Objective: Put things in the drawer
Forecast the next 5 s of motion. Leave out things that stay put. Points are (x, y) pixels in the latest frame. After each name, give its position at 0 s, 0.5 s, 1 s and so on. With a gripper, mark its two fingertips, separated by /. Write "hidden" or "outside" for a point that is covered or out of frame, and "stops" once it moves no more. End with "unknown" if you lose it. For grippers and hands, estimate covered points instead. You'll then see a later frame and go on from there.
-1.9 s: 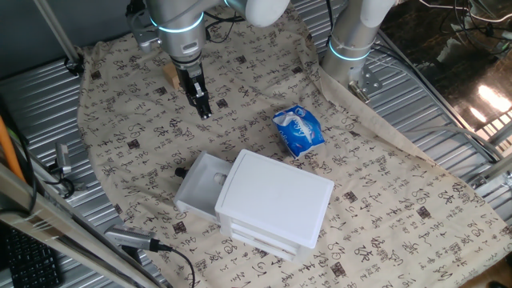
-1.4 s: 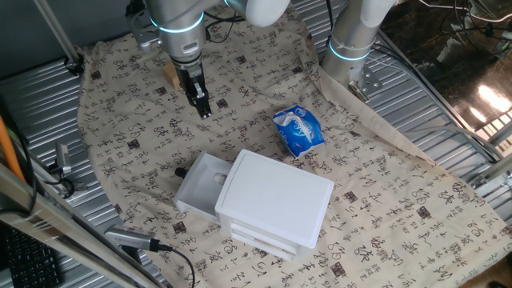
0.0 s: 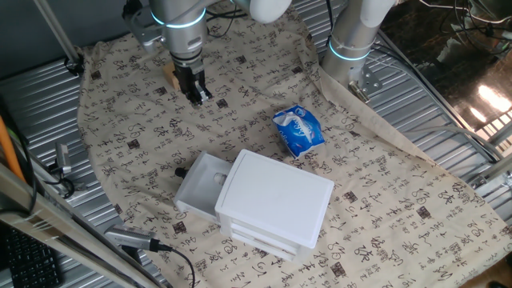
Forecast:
gripper: (196, 105)/(196, 105) (195, 104)/(195, 104) (194, 105)/(194, 105) (194, 105)/(194, 105) (193, 106)/(193, 106) (193, 106)/(193, 106) (192, 106)/(192, 106) (189, 94)/(189, 94) (183, 86)/(183, 86) (182, 81)/(182, 81) (182, 76)/(182, 76)

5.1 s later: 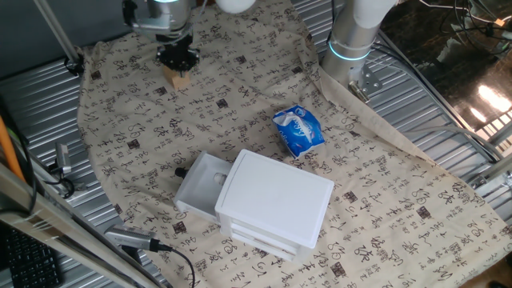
gripper: (182, 76)/(182, 76) (183, 73)/(183, 73) (184, 72)/(184, 72) (185, 70)/(185, 70) (186, 70)/(186, 70) (187, 70)/(187, 70) (186, 70)/(186, 70) (187, 70)/(187, 70) (186, 70)/(186, 70) (186, 69)/(186, 69) (179, 66)/(179, 66)

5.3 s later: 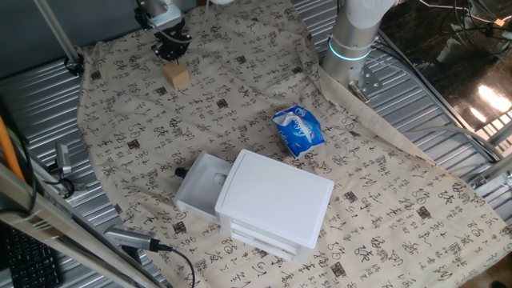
gripper: (176, 64)/(176, 64) (173, 67)/(173, 67) (173, 68)/(173, 68) (172, 69)/(172, 69) (172, 70)/(172, 70) (173, 69)/(171, 71) (178, 66)/(166, 73) (183, 62)/(159, 77) (187, 63)/(163, 78) (191, 64)/(167, 77) (190, 65)/(168, 77)

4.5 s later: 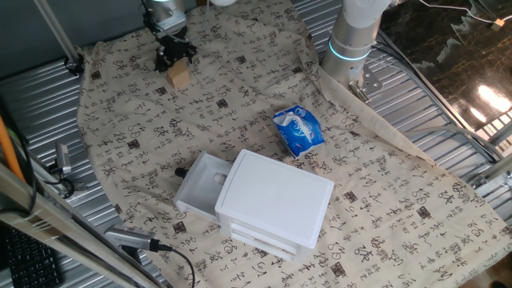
wooden block: (178, 74) (180, 74) (181, 75) (177, 77) (173, 80) (172, 80) (171, 81) (170, 81) (170, 81) (168, 83) (169, 99)
gripper: (190, 64)/(166, 78) (190, 65)/(168, 77) (187, 69)/(172, 77) (184, 71)/(169, 79) (181, 76)/(163, 81) (182, 80)/(164, 81) (182, 82)/(164, 79) (182, 83)/(164, 78) (182, 82)/(164, 79) (181, 83)/(163, 78) (178, 95)/(161, 89)

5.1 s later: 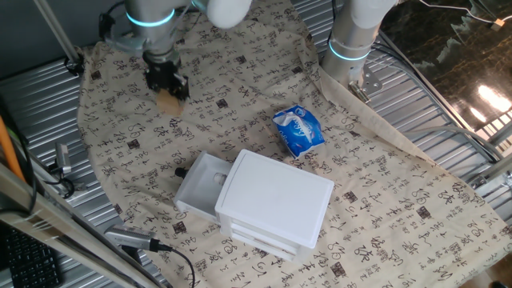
wooden block: (169, 102) (173, 124) (180, 136) (188, 147) (193, 150) (192, 150) (192, 150) (193, 151) (193, 150) (192, 157) (194, 165)
gripper: (182, 107)/(164, 101) (184, 126)/(166, 119) (193, 139)/(175, 130) (202, 150)/(184, 141) (204, 151)/(186, 142) (204, 152)/(186, 142) (204, 151)/(186, 143) (205, 150)/(185, 144) (206, 149)/(186, 144) (205, 157)/(185, 151) (207, 164)/(187, 158)

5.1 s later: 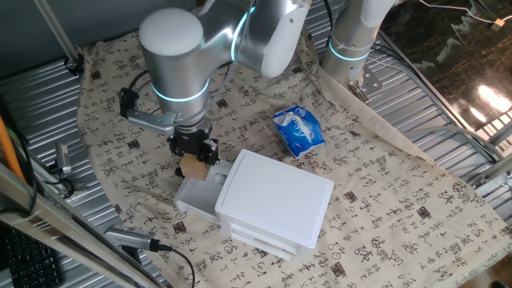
wooden block: (194, 166) (196, 169) (198, 172) (200, 175) (200, 176) (200, 177) (201, 179) (203, 181) stops
gripper: (207, 164)/(187, 158) (209, 165)/(187, 162) (210, 167)/(187, 168) (210, 169)/(188, 173) (209, 168)/(188, 174) (208, 169)/(188, 177) (208, 171)/(189, 180) (209, 172)/(191, 183) (210, 172)/(192, 185) (212, 171)/(196, 184) (213, 172)/(197, 185)

